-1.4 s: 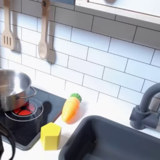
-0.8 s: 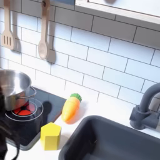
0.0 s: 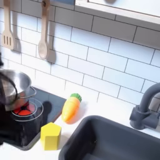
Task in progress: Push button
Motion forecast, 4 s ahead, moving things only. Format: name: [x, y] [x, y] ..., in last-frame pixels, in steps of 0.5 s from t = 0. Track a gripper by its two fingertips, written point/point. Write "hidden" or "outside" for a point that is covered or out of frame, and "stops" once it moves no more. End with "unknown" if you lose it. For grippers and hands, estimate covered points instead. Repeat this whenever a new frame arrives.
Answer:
black robot gripper: outside outside [1, 78]/[0, 77] [3, 65]/[0, 64] [5, 42]/[1, 41] [5, 24]/[1, 23] [8, 9]/[4, 8] outside outside

